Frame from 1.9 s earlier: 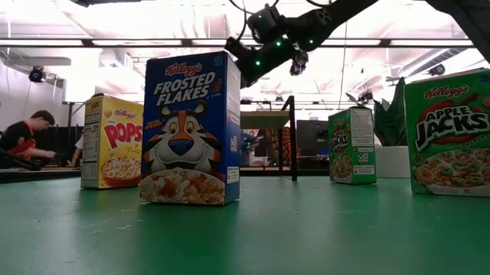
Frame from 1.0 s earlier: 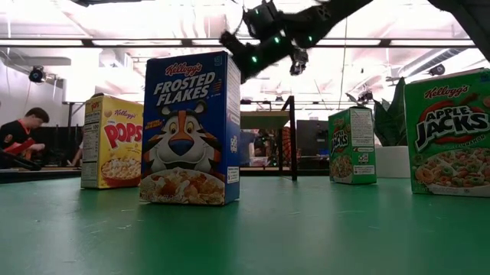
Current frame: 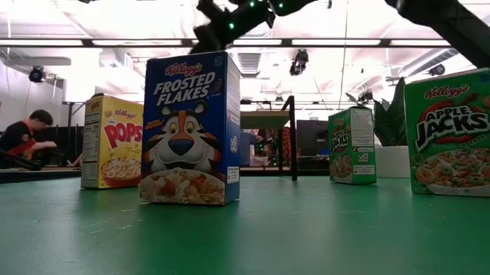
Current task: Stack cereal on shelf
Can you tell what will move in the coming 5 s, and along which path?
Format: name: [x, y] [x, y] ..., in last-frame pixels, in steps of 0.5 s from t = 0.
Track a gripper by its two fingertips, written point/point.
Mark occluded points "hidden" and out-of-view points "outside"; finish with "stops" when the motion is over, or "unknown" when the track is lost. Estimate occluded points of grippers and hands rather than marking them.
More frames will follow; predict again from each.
robot's right gripper: [189, 60]/[189, 60] [202, 95]/[202, 95] [201, 91]/[201, 91] [204, 91]/[204, 91] [205, 99]/[205, 99] [205, 82]/[205, 82] [223, 55]/[223, 55] [220, 41]/[220, 41] [210, 56]/[211, 58] [209, 54]/[220, 74] [222, 86]/[232, 102]

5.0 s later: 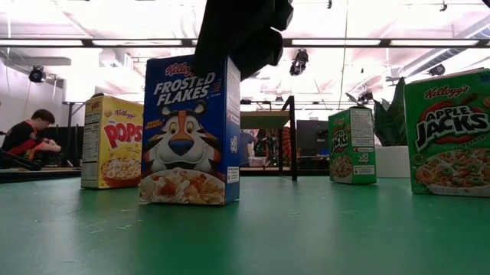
blue Frosted Flakes box: [191, 128] [192, 129] [207, 94] [223, 59] [240, 40] [259, 78] [255, 83] [256, 80] [256, 93] [256, 94] [260, 96]
robot's left gripper: outside outside outside outside outside outside [132, 1]/[132, 1] stops
robot's right gripper: [222, 86]/[232, 102] [225, 88]/[231, 100] [224, 88]/[229, 98] [236, 26]/[236, 40] [254, 16]/[252, 21] [264, 59]/[264, 61] [259, 65]/[258, 65] [262, 64]/[261, 65] [262, 79]/[260, 79] stops

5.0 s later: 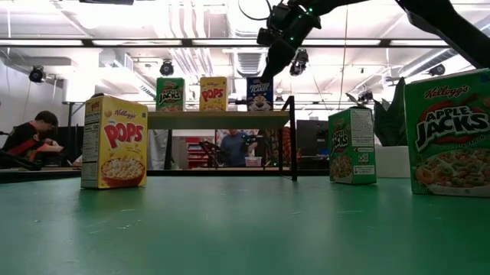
robot's left gripper: [131, 0]/[131, 0] [131, 0]/[131, 0] outside [137, 1]/[137, 1] [136, 1]/[136, 1] [136, 1]/[136, 1] [138, 2]/[138, 2] outside outside outside [99, 47]/[101, 44]
robot's right gripper: [261, 79]/[260, 80] [260, 73]/[259, 74] [266, 50]/[265, 52] [278, 81]/[279, 81] [274, 84]/[274, 84] [277, 77]/[277, 77] [280, 56]/[280, 56] [280, 39]/[280, 40] stops

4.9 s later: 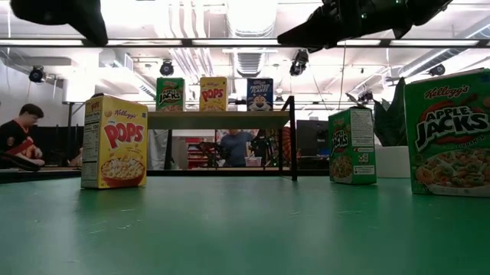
yellow Corn Pops box: [114, 141] [114, 141] [114, 141] [114, 141] [114, 141] [114, 141] [114, 139] [132, 119] [176, 72] [202, 65] [210, 82]
robot's left gripper: [101, 46]/[102, 45] [107, 75]/[124, 67] [112, 91]/[131, 86] [114, 101]/[131, 101] [112, 106]/[129, 106] [113, 109]/[129, 110] [114, 109]/[128, 110] [136, 74]/[145, 72] [187, 10]/[182, 7] [215, 44]/[212, 45] [213, 63]/[210, 62]
robot's right gripper: [280, 38]/[280, 39] [280, 40]/[280, 40] [280, 40]/[280, 40] [280, 40]/[280, 40] [280, 41]/[280, 41] [281, 43]/[281, 43] [281, 43]/[281, 43] [281, 43]/[281, 43] [282, 44]/[281, 44] [283, 47]/[283, 47] [284, 51]/[284, 51]

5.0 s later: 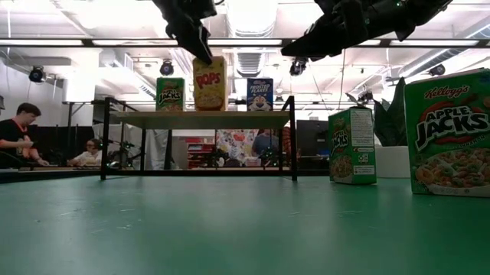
robot's left gripper: [213, 63]/[210, 62] [214, 68]/[211, 68] [213, 69]/[211, 69] [211, 69]/[209, 70] [210, 50]/[208, 50] [215, 31]/[214, 23] [198, 11]/[199, 3] [180, 35]/[183, 25] [173, 40]/[175, 30] stops
robot's right gripper: [284, 51]/[284, 51] [285, 53]/[285, 53] [285, 53]/[285, 53] [285, 53]/[285, 53] [285, 54]/[285, 54] [286, 54]/[285, 54] [289, 61]/[289, 61] [305, 55]/[305, 55] [353, 80]/[354, 81] [347, 94]/[361, 100] [345, 107]/[364, 112]

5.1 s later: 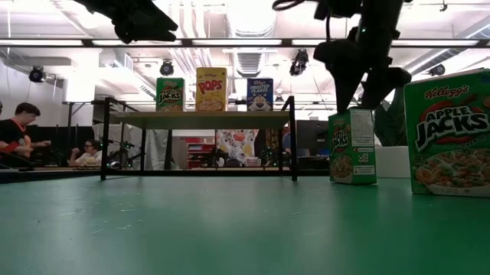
green Apple Jacks box: [352, 146] [350, 146] [349, 146] [348, 144] [287, 88] [227, 40] [192, 41] [178, 66] [167, 77] [169, 83] [170, 88]
robot's left gripper: [175, 38]/[176, 28] [175, 38]/[176, 29] [175, 38]/[176, 29] [174, 34]/[175, 25] outside outside outside outside outside outside outside
robot's right gripper: [345, 112]/[363, 116] [341, 120]/[358, 122] [343, 120]/[357, 122] [342, 117]/[354, 119] [287, 60]/[296, 69] [232, 15]/[239, 25] [188, 17]/[194, 22] [174, 46]/[179, 48] [164, 62]/[171, 62] [166, 75]/[175, 74] [171, 52]/[180, 52]

